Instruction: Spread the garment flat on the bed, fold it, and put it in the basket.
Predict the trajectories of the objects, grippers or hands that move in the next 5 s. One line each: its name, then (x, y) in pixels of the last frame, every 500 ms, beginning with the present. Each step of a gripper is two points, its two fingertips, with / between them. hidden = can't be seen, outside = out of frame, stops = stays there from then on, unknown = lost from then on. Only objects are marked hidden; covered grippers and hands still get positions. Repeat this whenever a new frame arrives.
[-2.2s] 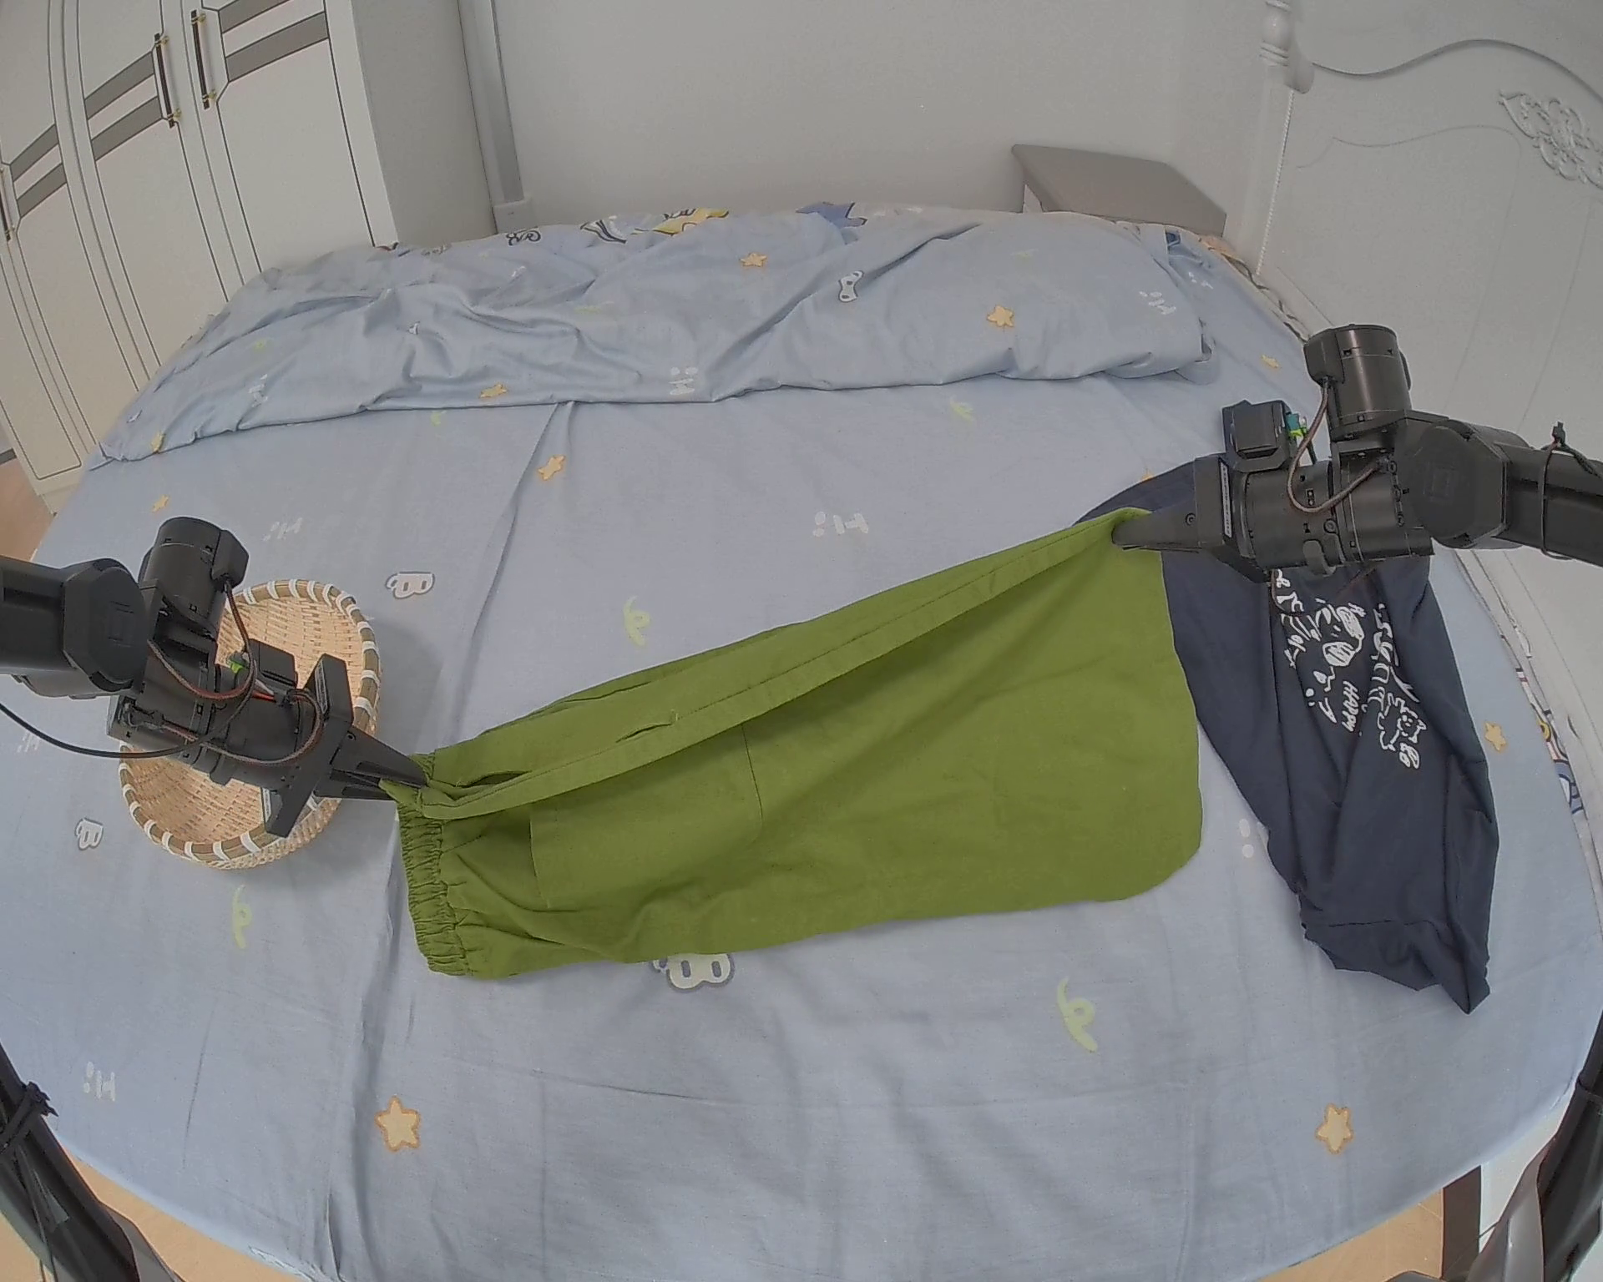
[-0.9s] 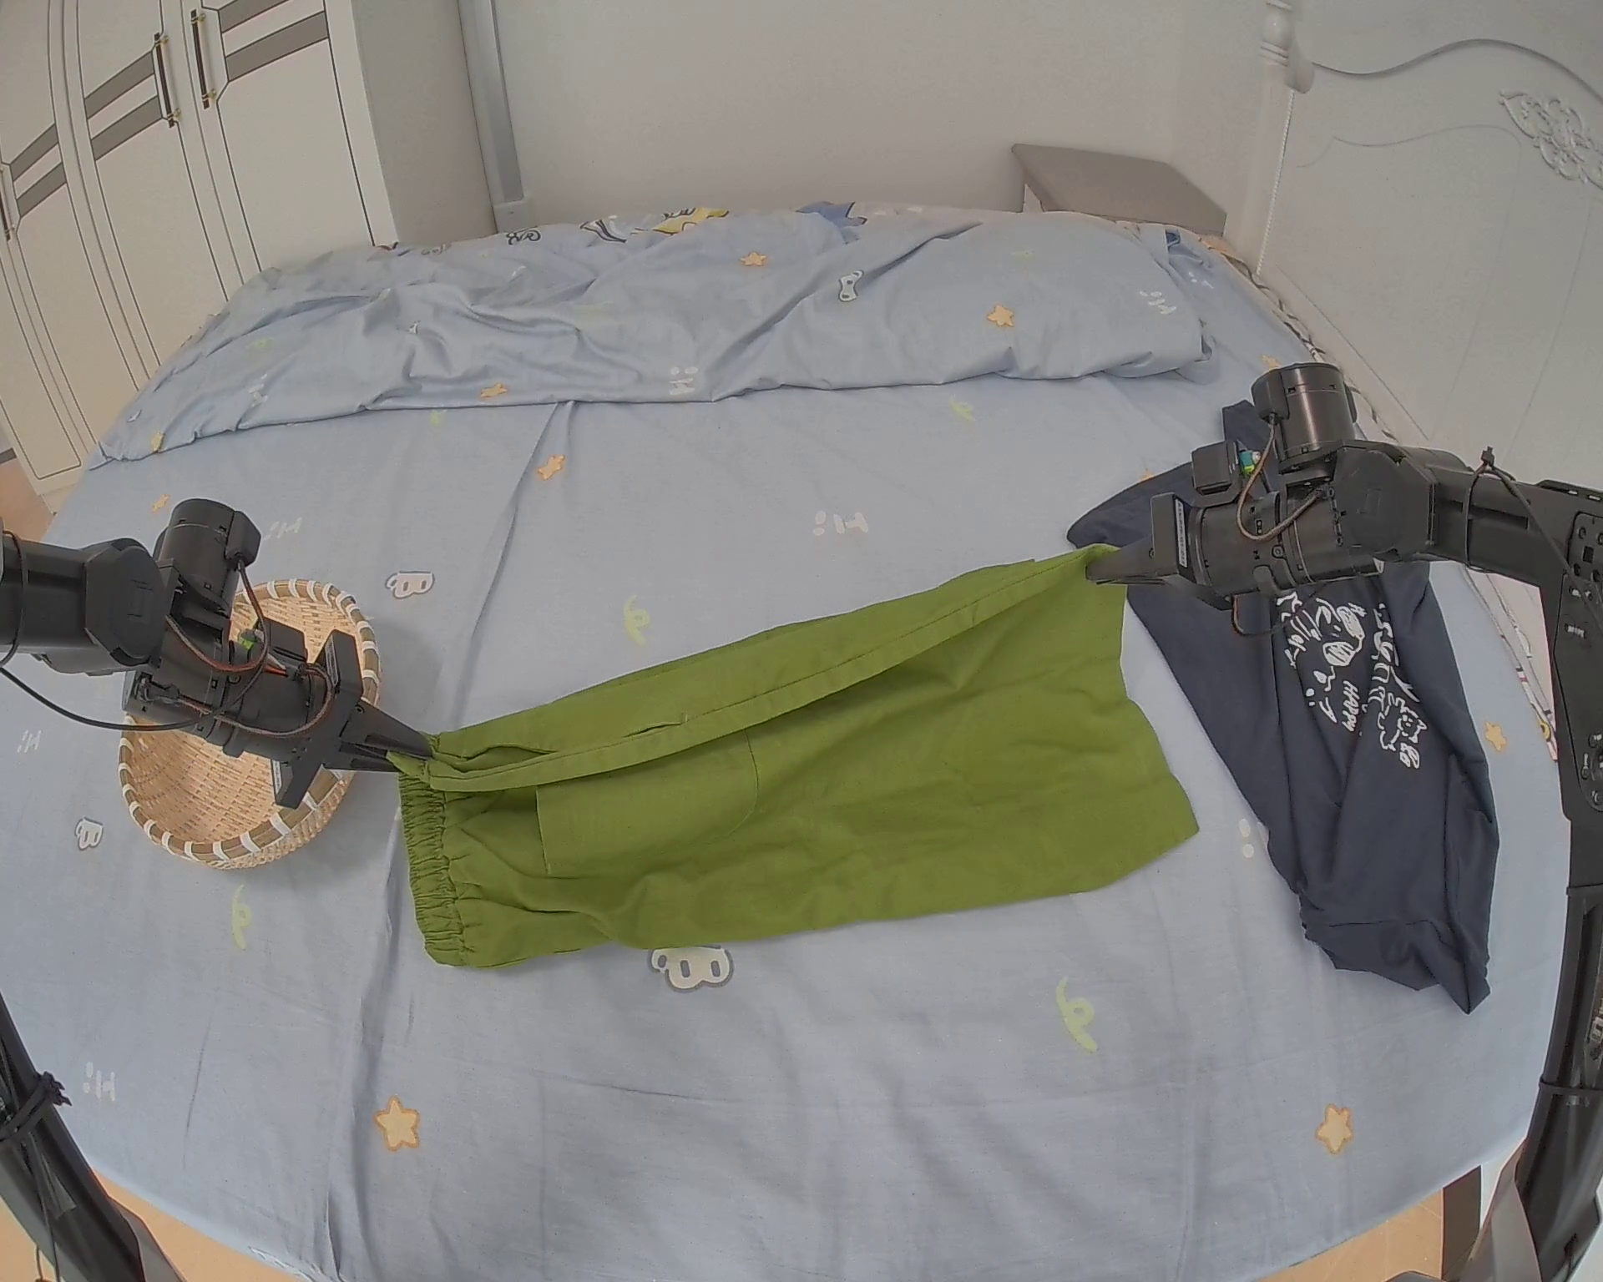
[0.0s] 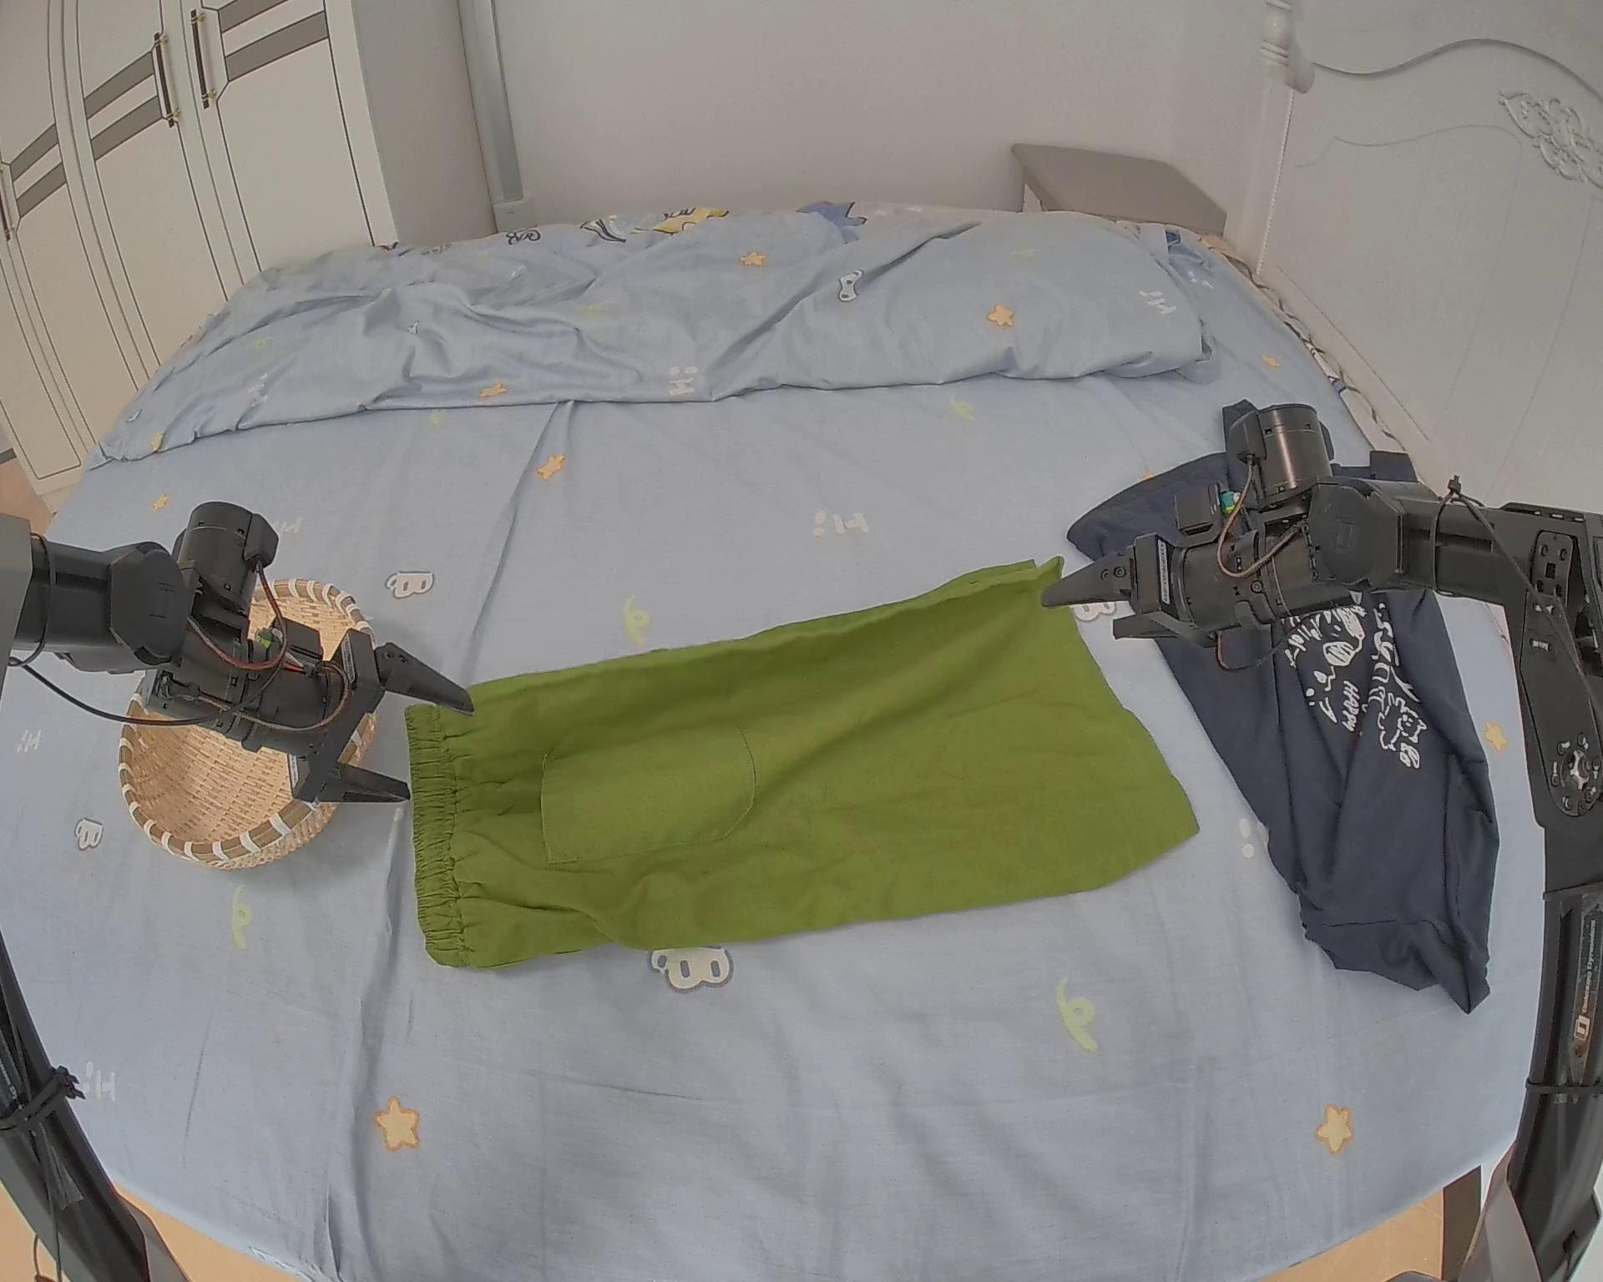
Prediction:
robot's left gripper: (402, 783)/(460, 699) (406, 713)/(460, 615) (415, 698)/(467, 597) (504, 670)/(551, 570) (515, 701)/(557, 603) (487, 728)/(532, 629) (420, 845)/(464, 780) (436, 879)/(481, 818) (469, 867)/(516, 811) (486, 840)/(495, 829) (463, 841)/(470, 831)
robot's right gripper: (1040, 604)/(1109, 632) (1068, 568)/(1135, 602) (1136, 554)/(1194, 603) (1204, 564)/(1242, 624) (1213, 555)/(1249, 617) (1207, 561)/(1244, 622) (1189, 579)/(1227, 639) (1184, 586)/(1222, 645) (1182, 589)/(1221, 647) (1181, 590)/(1220, 648) (1165, 643)/(1208, 682)

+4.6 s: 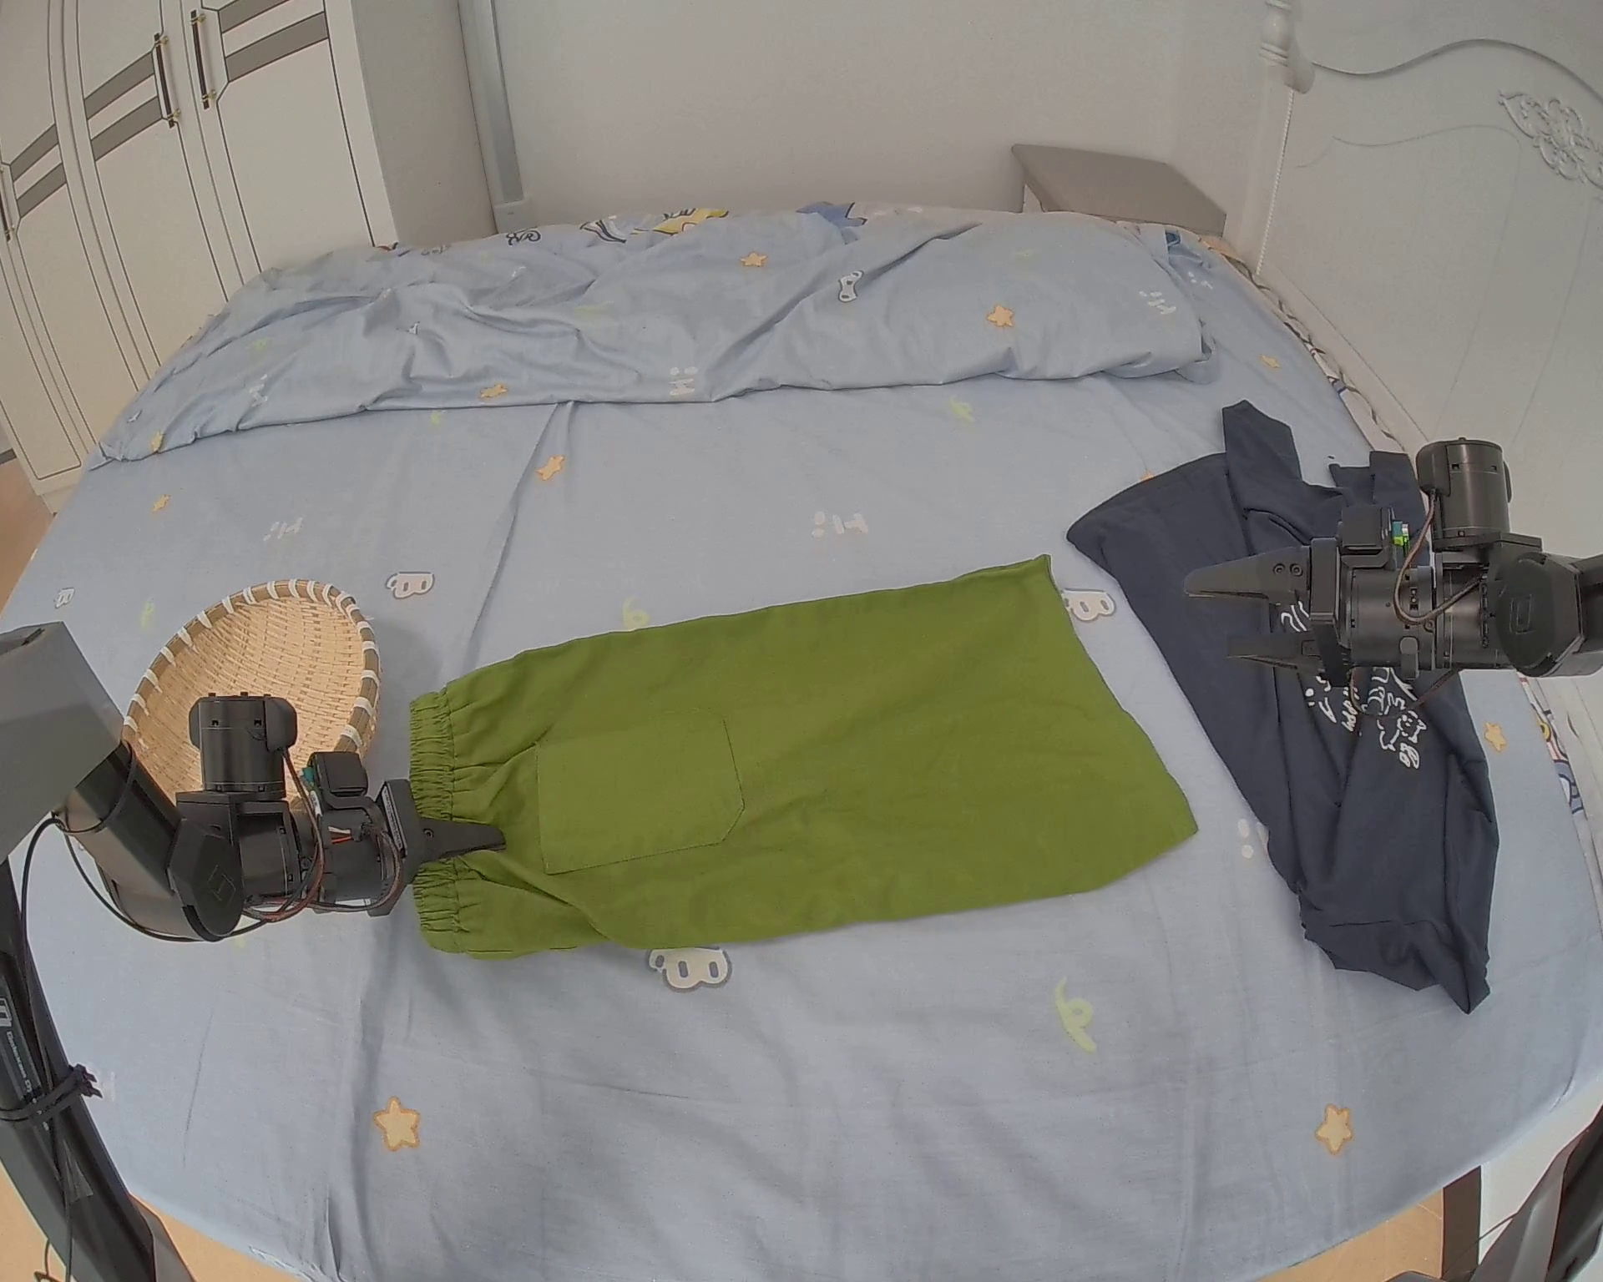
green shorts: (797, 761) (781, 766) (780, 766) (779, 766) (779, 766) (779, 766) (779, 766) (788, 776) (803, 837) (797, 938) (774, 1017)
robot's left gripper: (483, 838)/(490, 830) (459, 838)/(466, 829) (454, 831)/(461, 821) (455, 829)/(462, 820) (455, 827)/(462, 818) (454, 826)/(461, 816) (454, 825)/(461, 815) (453, 844)/(460, 833) (440, 865)/(449, 854) (406, 976)/(416, 969) (384, 1028)/(394, 1024)
robot's right gripper: (1182, 591)/(1220, 648) (1158, 662)/(1202, 698) (1114, 703)/(1162, 730) (1077, 723)/(1127, 745) (1043, 759)/(1094, 778) (1044, 766)/(1093, 784) (1083, 768)/(1088, 770) (1103, 744)/(1107, 746) (1164, 787)/(1168, 790) (1174, 941)/(1178, 942) (1164, 1034)/(1172, 1035)

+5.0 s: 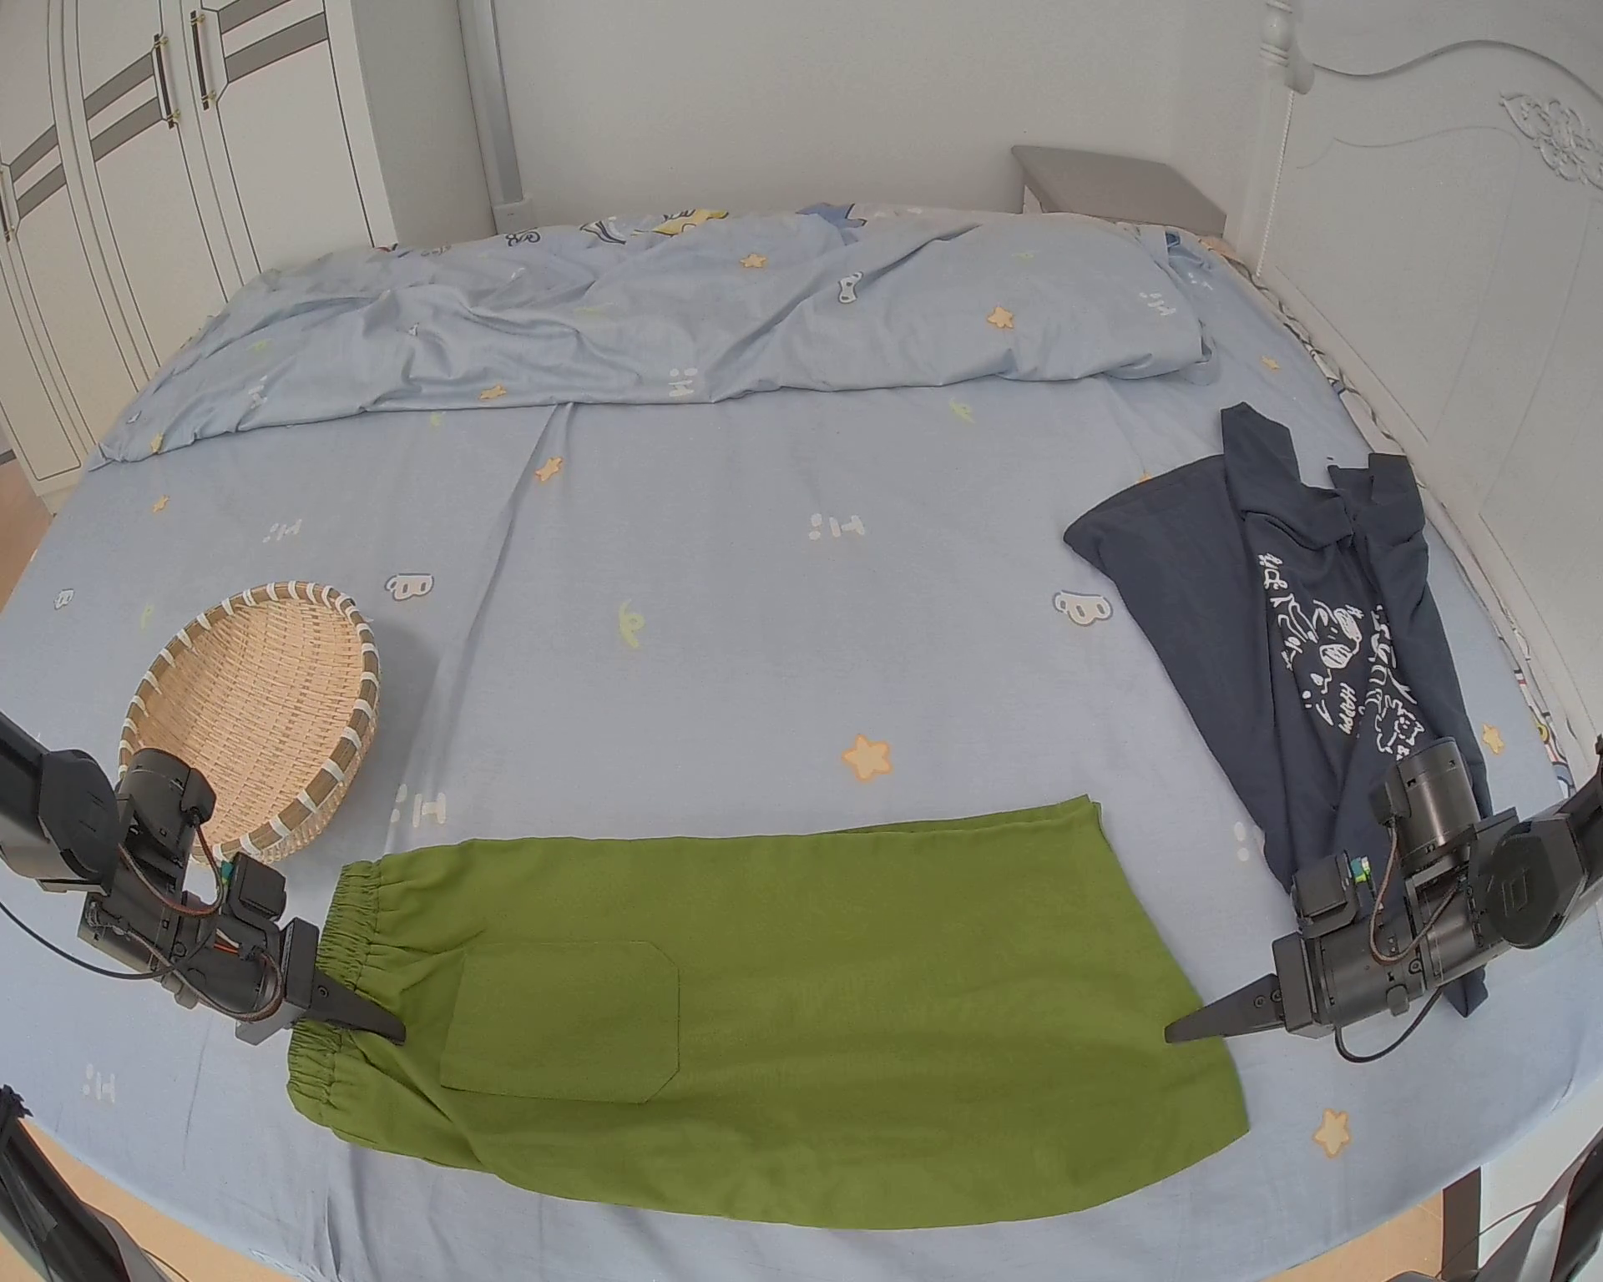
green shorts: (774, 1017) (702, 1027) (684, 1032) (717, 1032) (775, 1033) (823, 1040) (840, 1052) stops
robot's left gripper: (384, 1028)/(394, 1024) (331, 1001)/(343, 999) (274, 949)/(290, 950) (407, 932)/(429, 938) (624, 960)/(651, 969) (778, 988)/(808, 993) (823, 972)/(1028, 979) (806, 948)/(971, 919) (544, 989)/(641, 946) (563, 1032)/(659, 1000) (575, 1016)/(664, 983)
robot's right gripper: (1164, 1034)/(1172, 1035) (1154, 987)/(1201, 995) (1182, 745)/(1216, 789) (1209, 705)/(1238, 751) (1230, 692)/(1261, 737) (1229, 696)/(1260, 739) (1225, 703)/(1256, 744) (1225, 705)/(1257, 746) (1185, 788)/(1218, 814) (1046, 1042)/(1116, 1016) (980, 1085)/(1059, 1058)

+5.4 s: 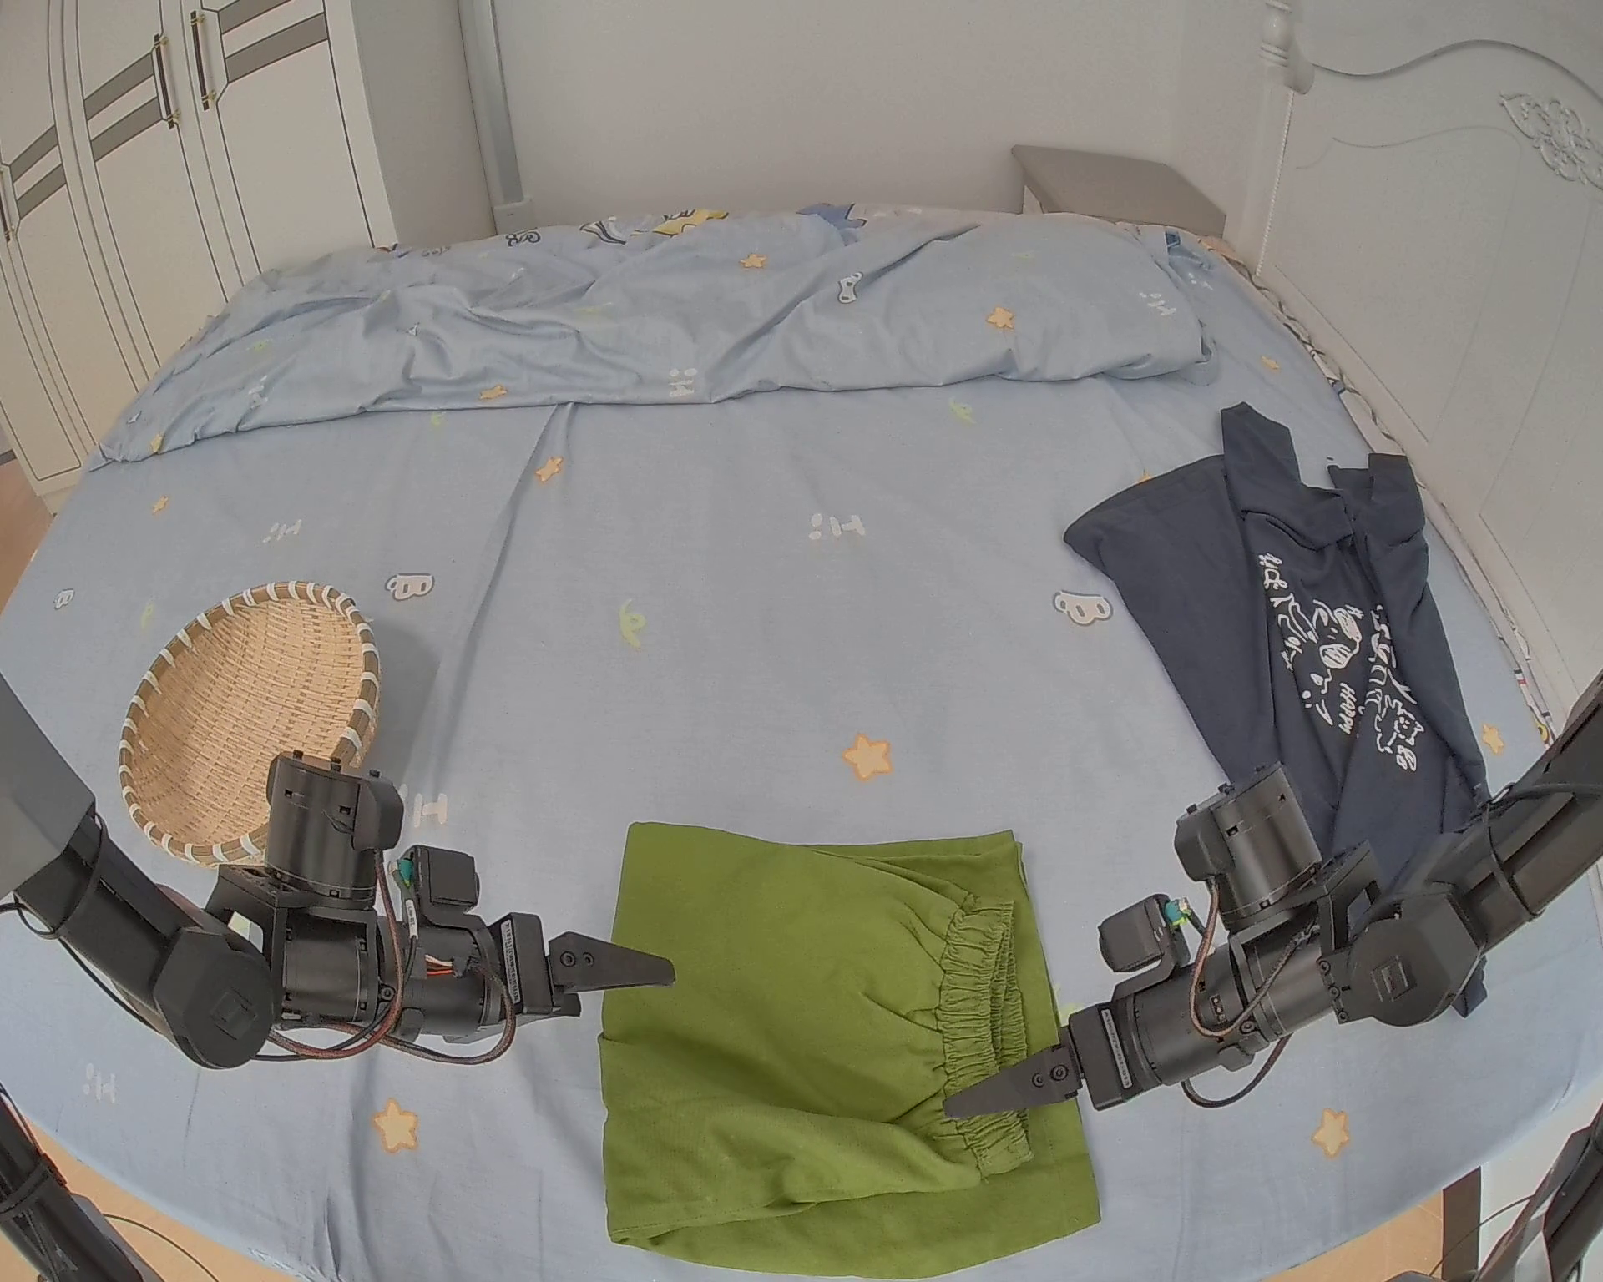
robot's left gripper: (573, 996)/(661, 964) (572, 989)/(659, 956) (571, 986)/(658, 953) (569, 985)/(656, 952) (566, 981)/(653, 947) (565, 978)/(651, 944) (585, 976)/(672, 946) (645, 1028)/(733, 999) (697, 1045)/(784, 1019) (735, 1038)/(803, 1015) (741, 1016)/(749, 1013)
robot's right gripper: (942, 1109)/(1022, 1081) (941, 1107)/(1024, 1082) (930, 1113)/(1013, 1086) (974, 1099)/(981, 1097) (994, 1087)/(1001, 1086) (1062, 1061)/(1069, 1060) (1023, 1067)/(1099, 1055) (1081, 963)/(1141, 962) (1116, 914)/(1170, 918) stops

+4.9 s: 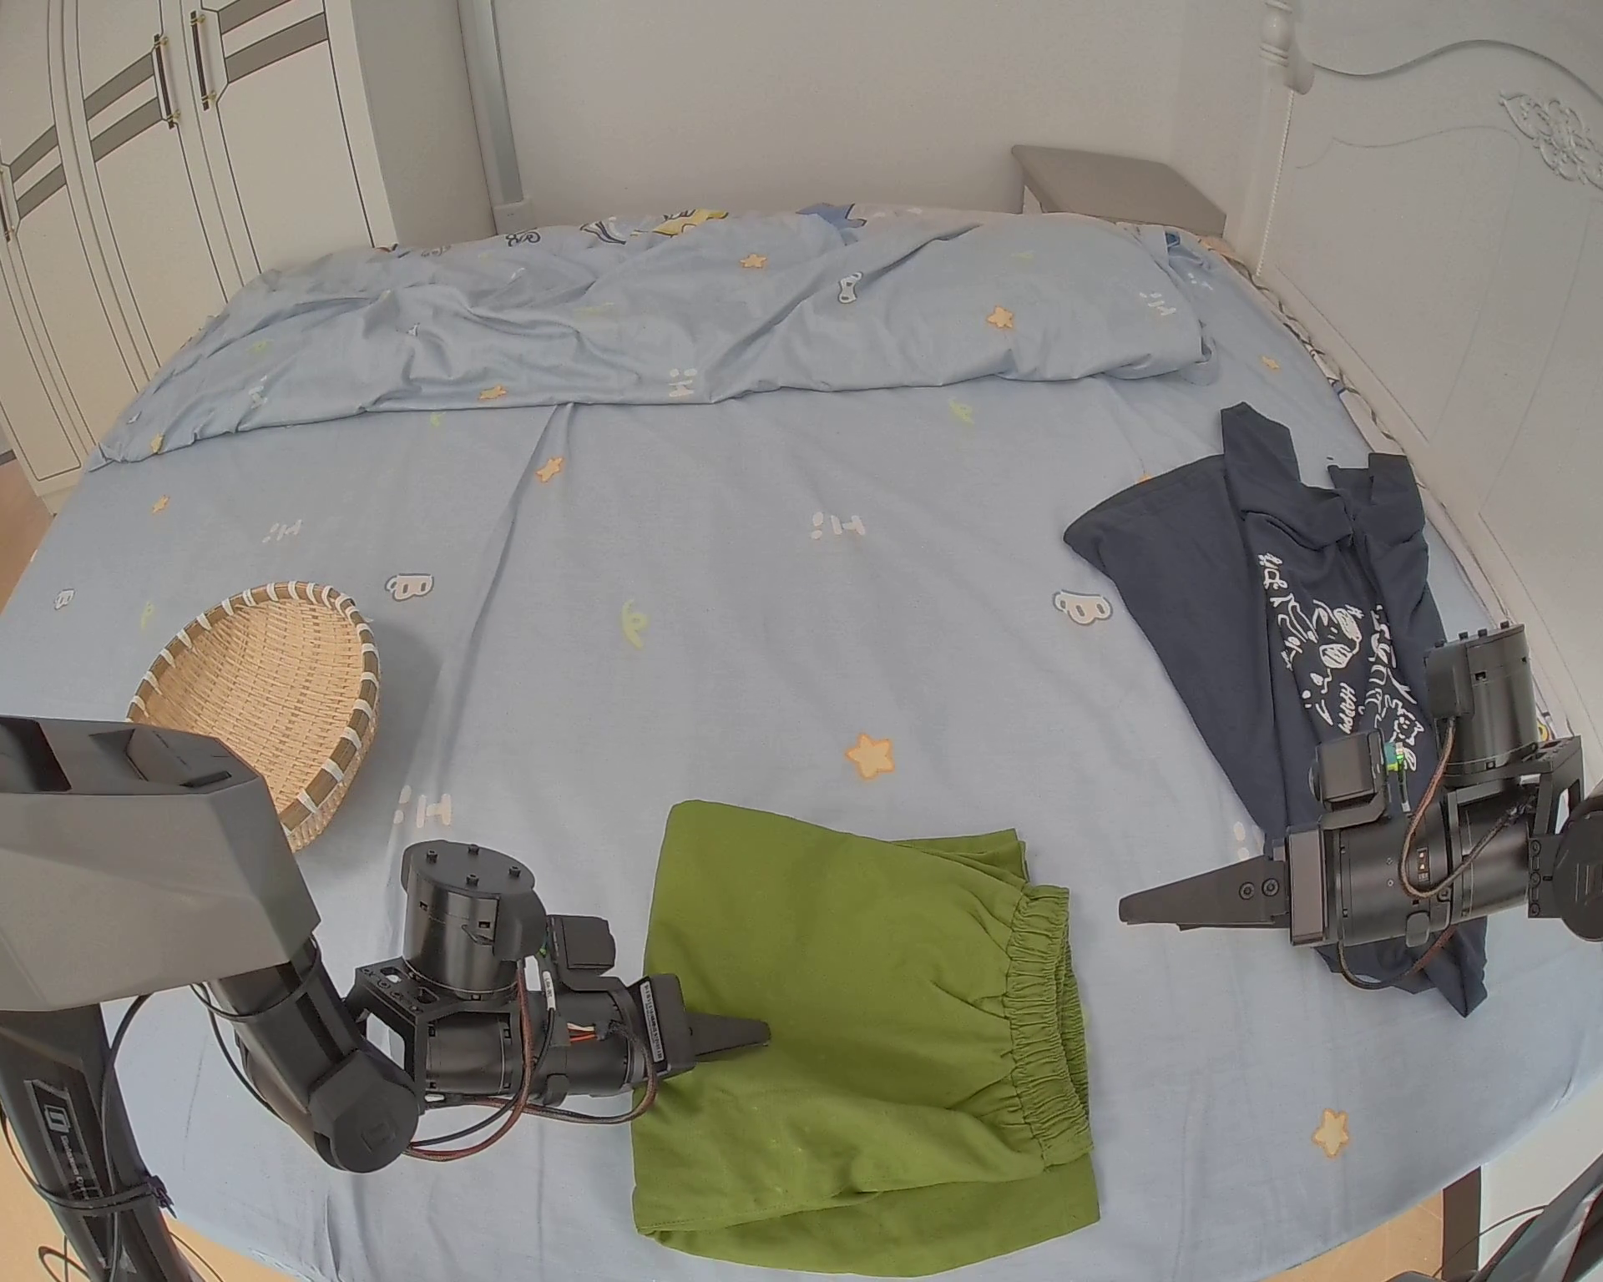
green shorts: (859, 1044) (801, 1037) (728, 996) (685, 969) (686, 966) (679, 924) (606, 814) (507, 696) (408, 578) (433, 691) (436, 735)
robot's left gripper: (748, 1023)/(757, 1021) (696, 1018)/(706, 1015) (629, 953)/(638, 952) (614, 903)/(623, 902) (617, 911)/(626, 910) (628, 853)/(639, 855) (573, 742)/(585, 748) (480, 565)/(491, 569) (346, 464)/(356, 463) (350, 648)/(360, 646) (335, 747)/(344, 744)

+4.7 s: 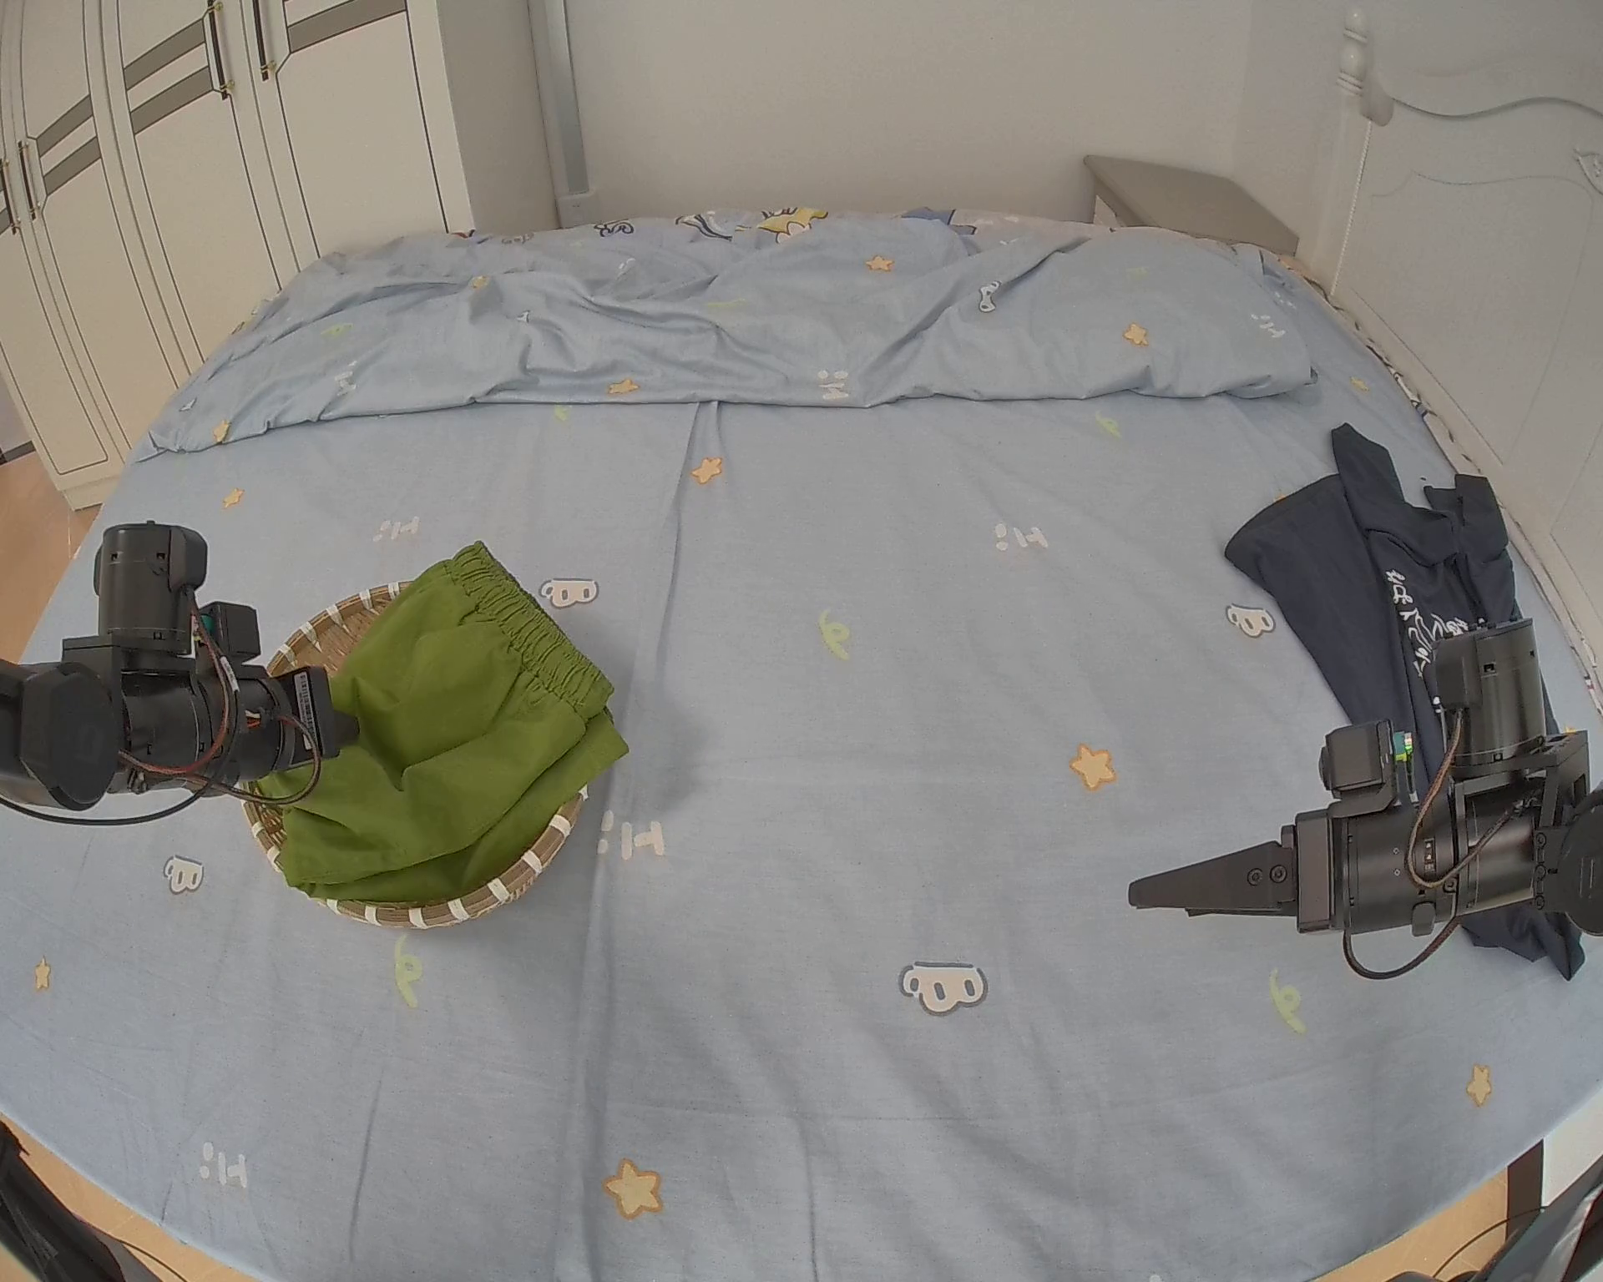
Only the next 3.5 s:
robot's left gripper: (341, 721)/(350, 719) (332, 752)/(357, 741) (259, 810)/(356, 768) (119, 761)/(222, 719) (35, 909)/(116, 901) (94, 1085)/(188, 1138) (64, 1073)/(172, 1126) (63, 1072)/(171, 1126)
robot's right gripper: (1126, 898)/(1180, 903) (1124, 903)/(1178, 907) (1124, 903)/(1178, 907) (1184, 887)/(1230, 879) (1443, 1047)/(1439, 947) (1469, 1187)/(1505, 1065) (1518, 1061)/(1593, 1019) (1511, 1071)/(1596, 1014)

